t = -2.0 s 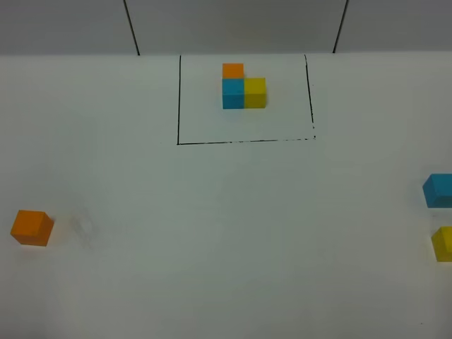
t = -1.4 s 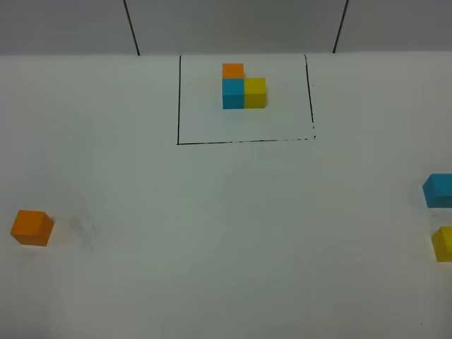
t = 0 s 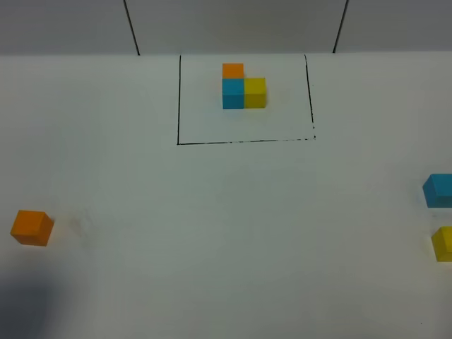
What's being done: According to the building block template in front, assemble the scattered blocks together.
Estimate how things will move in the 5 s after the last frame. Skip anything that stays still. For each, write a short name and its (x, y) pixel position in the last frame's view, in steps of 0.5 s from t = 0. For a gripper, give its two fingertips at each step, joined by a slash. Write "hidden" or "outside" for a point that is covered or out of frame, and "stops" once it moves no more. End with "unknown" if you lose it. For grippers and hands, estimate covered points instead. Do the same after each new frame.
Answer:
orange block: (32, 228) (32, 228) (32, 228) (32, 228) (49, 199) (126, 152) (212, 135) (240, 151) (243, 158) stops
left gripper: outside (19, 240)/(0, 237) (44, 238)/(0, 234) (46, 238)/(6, 234) (52, 209)/(35, 199) (125, 168)/(120, 147) (210, 156)/(207, 130) (233, 172)/(235, 145) (237, 179)/(239, 151) (238, 179)/(240, 151) (241, 174)/(241, 148)

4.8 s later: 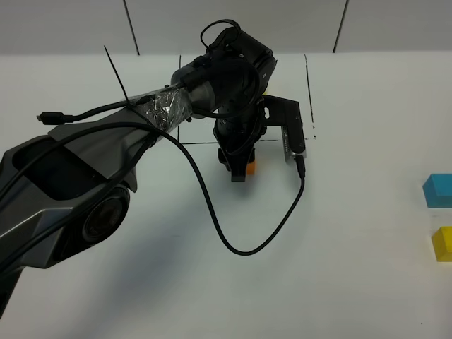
left gripper: (239, 179)/(240, 151) (241, 161)/(238, 141) (159, 153)/(153, 138) (78, 145)/(68, 135) (16, 138)/(3, 133) outside outside outside outside outside outside

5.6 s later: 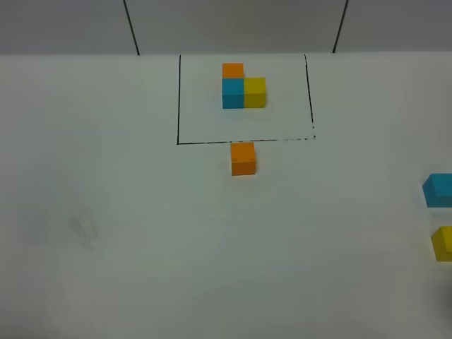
blue block: (440, 191) (440, 191) (440, 191) (440, 191) (440, 191) (440, 186) (412, 178) (318, 185) (257, 193) (249, 194) (248, 187)
right gripper: outside (445, 204)/(451, 201) (424, 184)/(451, 182) (420, 194)/(451, 193) (419, 201)/(451, 199) (422, 197)/(451, 194) (395, 189)/(429, 187) (301, 196)/(335, 196) (241, 204)/(274, 203) (233, 206)/(266, 202) (231, 199)/(264, 195)

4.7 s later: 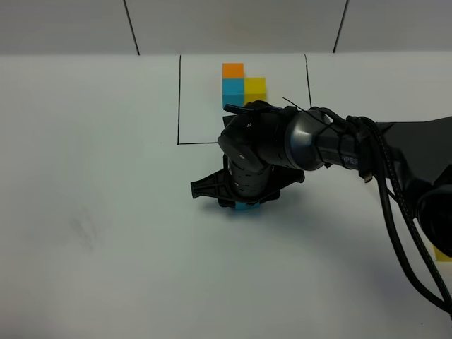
blue block: (247, 193) (248, 184) (246, 180) (244, 179) (243, 178) stops
right gripper: (230, 206)/(264, 201) (232, 196)/(264, 193) (231, 193)/(263, 190) (229, 191)/(261, 189) (224, 190)/(265, 188) (219, 189)/(270, 188) (226, 188)/(287, 183) (275, 183)/(342, 167) (378, 216)/(448, 209) (435, 226)/(451, 224) (434, 241)/(451, 239)

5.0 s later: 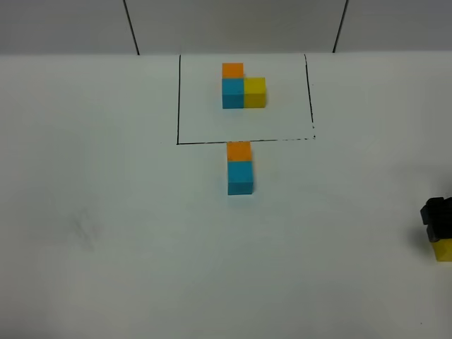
yellow block: (448, 244) (448, 244) (448, 244) (398, 221) (348, 197) (304, 178) (287, 177) (273, 176) (266, 175) (264, 177) (263, 177)
right gripper: (434, 240)/(451, 239) (433, 249)/(451, 247) (432, 258)/(451, 256) (395, 239)/(403, 227) (358, 220)/(355, 199) (325, 205)/(312, 176) (306, 204)/(296, 175) (289, 204)/(281, 174) (281, 204)/(274, 174) (279, 205)/(272, 175) (278, 206)/(271, 175)

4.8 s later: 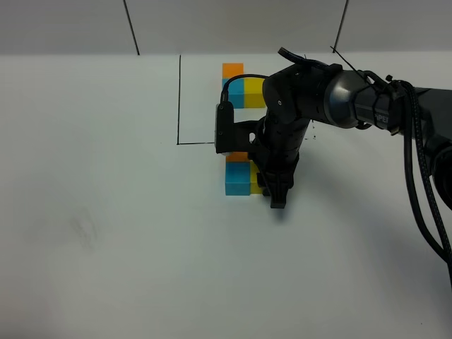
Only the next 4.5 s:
right gripper: (278, 206)/(271, 175) (278, 206)/(271, 175) (278, 199)/(271, 174) (339, 144)/(323, 142) outside outside outside outside outside outside

